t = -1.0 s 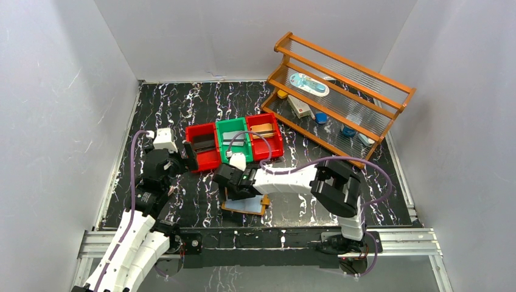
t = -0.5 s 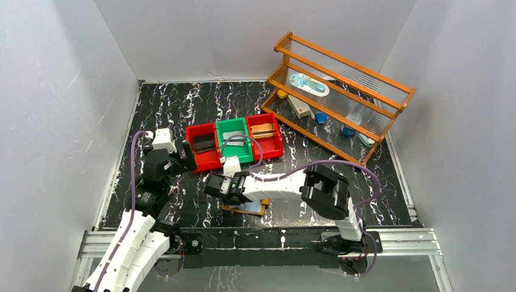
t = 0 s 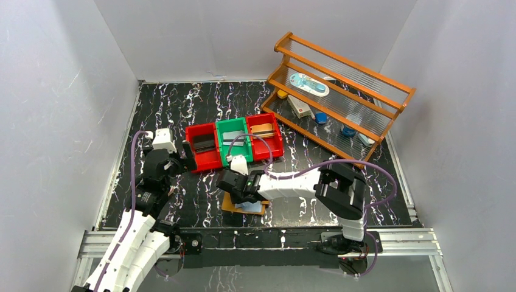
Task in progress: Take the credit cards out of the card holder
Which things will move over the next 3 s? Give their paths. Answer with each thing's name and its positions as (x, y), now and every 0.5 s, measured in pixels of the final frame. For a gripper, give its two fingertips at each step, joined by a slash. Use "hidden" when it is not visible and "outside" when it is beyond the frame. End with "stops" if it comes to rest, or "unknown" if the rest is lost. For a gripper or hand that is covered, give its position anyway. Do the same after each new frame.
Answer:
left gripper: (193, 169)/(181, 172) (193, 169)/(181, 172) (193, 169)/(181, 172) (193, 169)/(181, 172) (194, 169)/(181, 172) (194, 164)/(181, 167) (191, 143)/(175, 148)
right gripper: (235, 202)/(240, 201) (230, 209)/(235, 206) (229, 206)/(234, 204) (233, 202)/(238, 200) (236, 201)/(241, 199) (244, 191)/(251, 190) (277, 149)/(293, 153)

